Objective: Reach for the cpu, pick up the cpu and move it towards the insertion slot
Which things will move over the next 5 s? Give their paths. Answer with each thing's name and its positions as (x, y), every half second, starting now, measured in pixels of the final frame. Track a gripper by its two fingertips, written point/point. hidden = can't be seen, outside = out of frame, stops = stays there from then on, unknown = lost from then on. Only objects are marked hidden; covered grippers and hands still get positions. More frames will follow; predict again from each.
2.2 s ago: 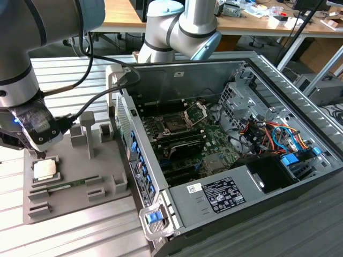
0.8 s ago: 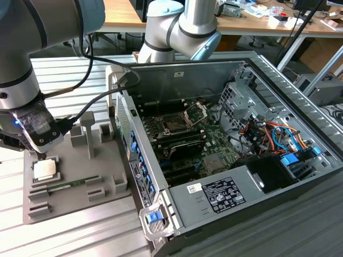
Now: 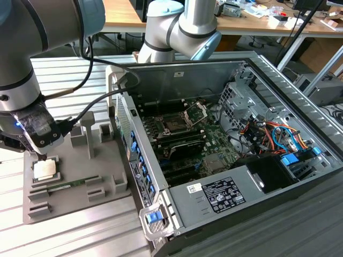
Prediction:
gripper: (42, 154)/(41, 154) (42, 154)/(41, 155) (42, 155)/(42, 155) (42, 156)/(42, 156) (42, 157)/(42, 157) (42, 158)/(41, 158) (42, 160)/(41, 160) (41, 161)/(41, 161) stops

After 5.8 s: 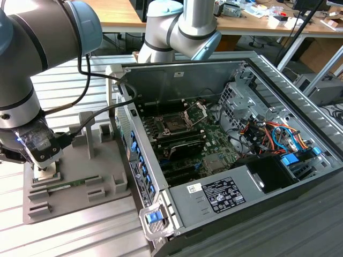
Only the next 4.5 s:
gripper: (41, 164)/(41, 164) (41, 164)/(41, 164) (41, 164)/(41, 164) (42, 164)/(40, 164) (48, 163)/(34, 166) (53, 161)/(29, 166) stops

